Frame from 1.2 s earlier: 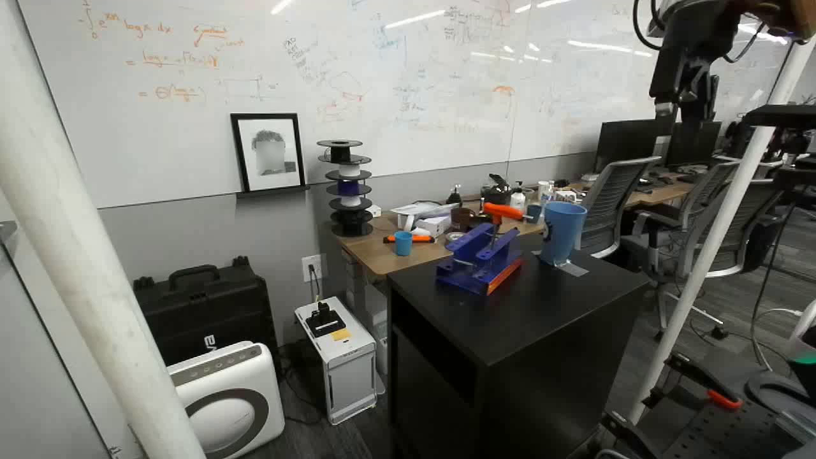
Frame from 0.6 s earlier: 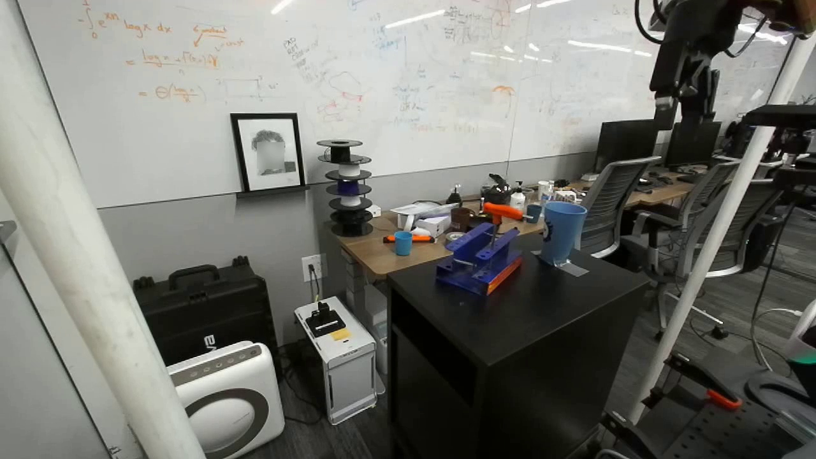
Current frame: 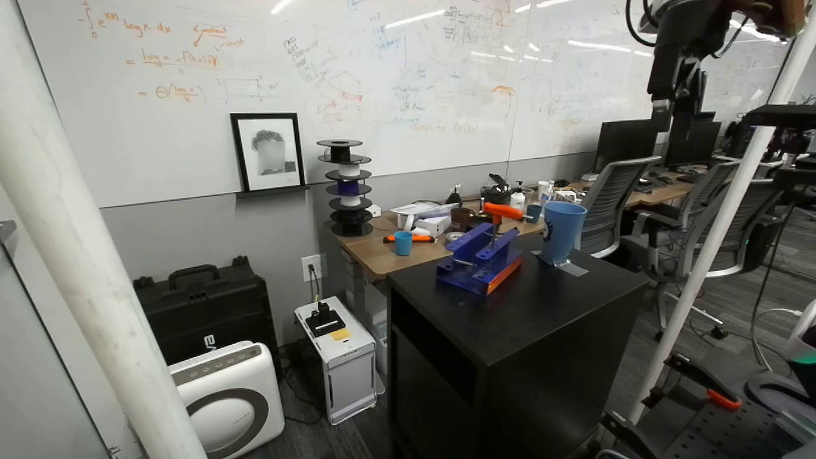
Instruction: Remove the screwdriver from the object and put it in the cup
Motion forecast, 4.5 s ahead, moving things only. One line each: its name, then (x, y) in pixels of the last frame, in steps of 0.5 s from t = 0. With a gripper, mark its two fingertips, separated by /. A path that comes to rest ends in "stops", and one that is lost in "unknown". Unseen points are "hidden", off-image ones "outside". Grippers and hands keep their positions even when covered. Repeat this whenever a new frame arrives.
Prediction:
orange T-handle screwdriver: (500, 223) (500, 223) (500, 223) (500, 223) (503, 219) (505, 215) (525, 193) (553, 162) (576, 152) (585, 156)
gripper: (675, 144)/(657, 134) (603, 147)/(587, 144) (539, 167)/(521, 169) (522, 196)/(504, 202) (505, 218)/(496, 224) (502, 218)/(499, 220) (508, 187)/(505, 189) (536, 147)/(532, 149) (582, 151)/(577, 152) (586, 163)/(574, 166)

